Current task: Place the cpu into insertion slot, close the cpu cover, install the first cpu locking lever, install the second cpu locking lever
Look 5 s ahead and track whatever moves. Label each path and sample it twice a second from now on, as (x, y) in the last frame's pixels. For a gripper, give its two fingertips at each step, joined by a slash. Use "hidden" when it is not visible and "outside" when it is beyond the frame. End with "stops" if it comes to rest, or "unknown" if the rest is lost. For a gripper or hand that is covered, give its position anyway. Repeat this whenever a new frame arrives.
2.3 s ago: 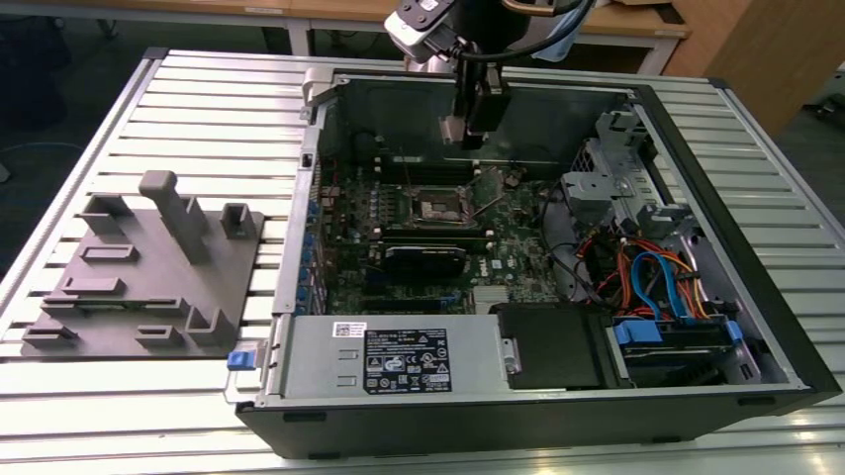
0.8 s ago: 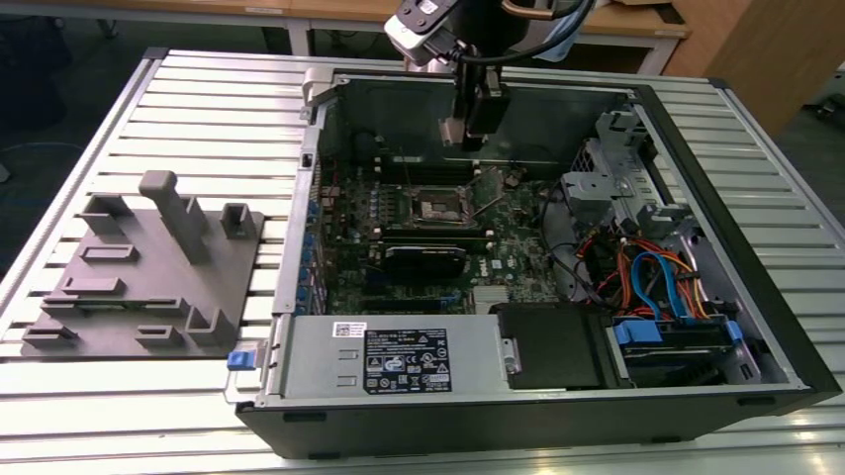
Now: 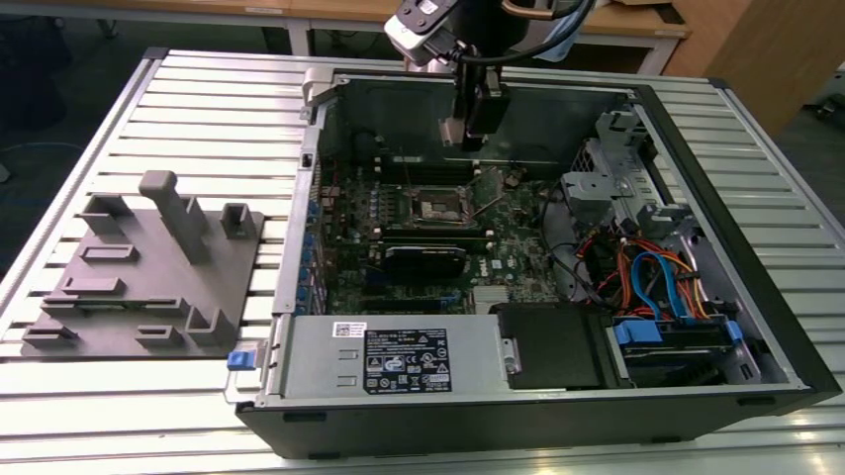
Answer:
square silver CPU: (463, 132) (462, 134) (461, 137) (460, 141) (459, 146) (457, 153) stops
gripper: (466, 159)/(460, 133) (466, 161)/(460, 134) (464, 165)/(459, 138) (463, 168)/(458, 142) (461, 173)/(457, 147) (460, 178)/(456, 152) stops

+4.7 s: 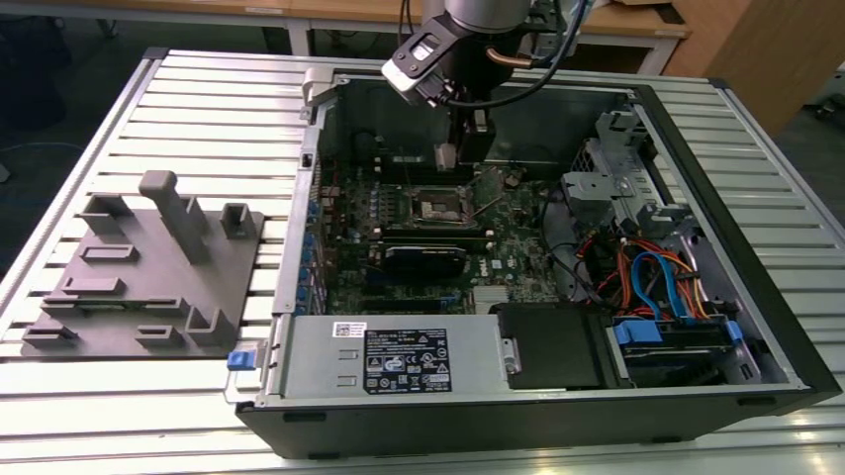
square silver CPU: (456, 157) (455, 159) (454, 161) (454, 164) (454, 167) (453, 169) (452, 172) (451, 175) (450, 179) (449, 182) (448, 186)
gripper: (459, 182)/(455, 156) (459, 182)/(455, 156) (459, 184)/(454, 159) (458, 188)/(453, 162) (457, 191)/(453, 165) (457, 194)/(452, 168) (456, 196)/(452, 171) (456, 198)/(451, 173) (455, 202)/(450, 176) (452, 206)/(448, 181) (450, 209)/(446, 184)

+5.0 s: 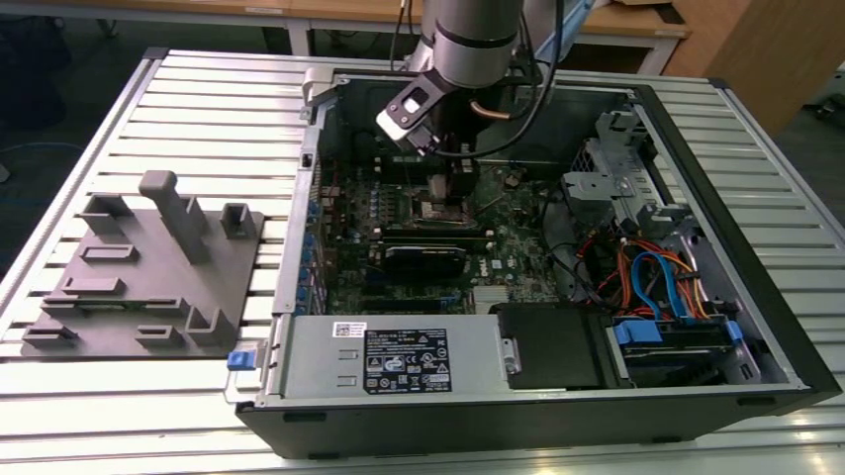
square silver CPU: (448, 186) (446, 190) (444, 194) (443, 198) (441, 202) stops
gripper: (450, 209)/(446, 184) (449, 213)/(445, 188) (445, 216)/(442, 191) (444, 219)/(441, 195) (443, 223)/(440, 198) stops

